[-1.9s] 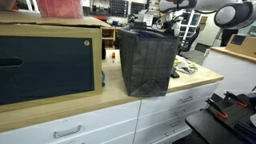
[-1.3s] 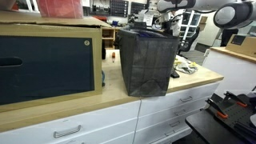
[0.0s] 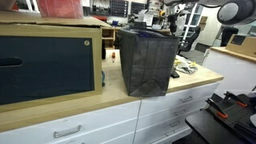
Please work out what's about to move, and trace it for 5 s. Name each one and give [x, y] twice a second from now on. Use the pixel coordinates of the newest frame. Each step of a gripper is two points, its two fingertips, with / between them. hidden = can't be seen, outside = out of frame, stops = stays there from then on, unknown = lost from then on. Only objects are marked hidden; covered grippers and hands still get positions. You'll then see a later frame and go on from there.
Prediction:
yellow T-handle hex key: hidden hidden hidden hidden hidden hidden hidden [182, 38] [195, 28] [204, 20] [203, 19]
gripper: [173, 37]/[173, 37] [178, 31]/[179, 31] [177, 32]/[177, 32] [177, 32]/[177, 33] [176, 33]/[176, 33] [175, 37]/[174, 38] [178, 38]/[177, 38] [184, 36]/[183, 36] [198, 27]/[198, 27] [215, 17]/[215, 17] [211, 20]/[212, 20]

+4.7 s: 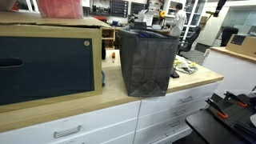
yellow T-handle hex key: [207, 18] [201, 20] [194, 21] [185, 22] [183, 25] [182, 27] [180, 30] [177, 32] [176, 33] hidden hidden
gripper: [214, 17]/[214, 17] [210, 20]/[210, 21] [199, 18]/[200, 18] [190, 23]/[191, 23] [188, 26]/[189, 26] [188, 26]/[188, 26] [186, 27]/[187, 27] [184, 30]/[185, 30] [179, 32]/[180, 32] [177, 37]/[178, 37] [177, 38]/[178, 38]

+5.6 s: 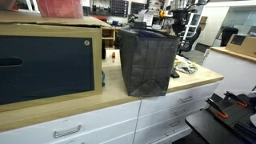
gripper: [176, 38]/[177, 38] [178, 41]/[179, 41] stops

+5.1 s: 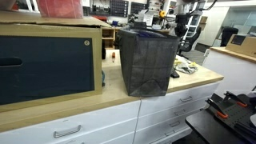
gripper: [178, 41]/[179, 42] [178, 41]/[179, 42] [179, 42]/[180, 42] [179, 42]/[180, 42] [179, 42]/[180, 42] [179, 42]/[180, 42] [179, 42]/[180, 43] [177, 44]/[178, 44] [176, 46]/[177, 46] [173, 48]/[176, 50] [171, 45]/[177, 48]

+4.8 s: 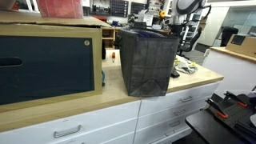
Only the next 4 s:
gripper: [172, 48]/[177, 50] [172, 38]/[178, 41] [176, 26]/[183, 28] [183, 25]/[191, 24] [186, 31]/[190, 29] [196, 37]/[195, 35] [206, 38]/[200, 36] [210, 36]/[199, 34] [215, 28]/[202, 28]

